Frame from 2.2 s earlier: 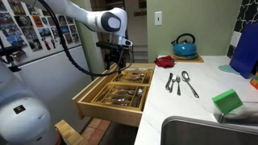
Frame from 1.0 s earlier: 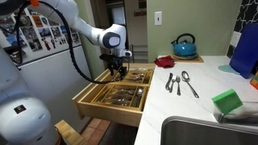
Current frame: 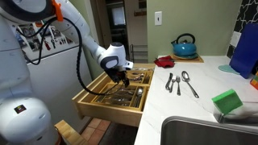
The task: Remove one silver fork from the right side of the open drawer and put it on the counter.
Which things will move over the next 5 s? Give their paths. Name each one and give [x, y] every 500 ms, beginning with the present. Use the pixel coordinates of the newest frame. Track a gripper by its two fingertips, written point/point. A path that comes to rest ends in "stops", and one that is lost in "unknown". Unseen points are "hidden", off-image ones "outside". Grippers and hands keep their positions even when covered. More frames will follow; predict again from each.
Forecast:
gripper: [126, 87]/[120, 81] [127, 87]/[121, 81] [125, 92]/[120, 86] [125, 94]/[121, 89] [125, 93]/[123, 90] [125, 94]/[123, 91] [125, 94]/[124, 92] [125, 94]/[124, 92] [125, 93]/[125, 93] [125, 91]/[125, 90] [125, 85]/[124, 84]

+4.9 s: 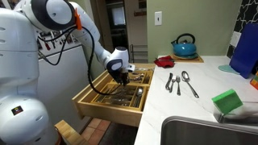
silver fork: [123, 93] [123, 93] [123, 93] [123, 93] [123, 93] [123, 93] [123, 92] [122, 91] [121, 90] [122, 86] [125, 81]
gripper: [125, 86]/[124, 85] [124, 84]/[124, 84] [124, 88]/[124, 88] [127, 91]/[123, 88] [127, 92]/[124, 89] [126, 91]/[126, 90] [125, 90]/[125, 90] [125, 89]/[125, 89] [125, 88]/[125, 87] [129, 81]/[128, 81] [132, 71]/[131, 71]

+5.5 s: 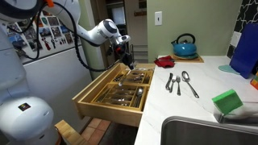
silver fork: [127, 77] [136, 74] [154, 70] [159, 70] [159, 74] [160, 79] [162, 81] stops
gripper: [133, 69]/[133, 69] [140, 65]/[140, 66] [153, 61]/[153, 61] [158, 63]/[158, 63] [158, 67]/[158, 67] [160, 72]/[159, 72] [163, 74]/[162, 74] [164, 73]/[164, 74] [165, 73]/[164, 75] [165, 73]/[163, 75] [165, 72]/[163, 77]

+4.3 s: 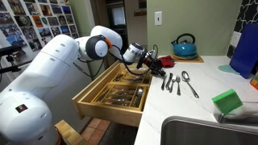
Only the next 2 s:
gripper: [165, 73]/[164, 75] [165, 72]/[163, 76] [166, 69]/[162, 77] [161, 62]/[154, 70] [144, 49]/[136, 54]

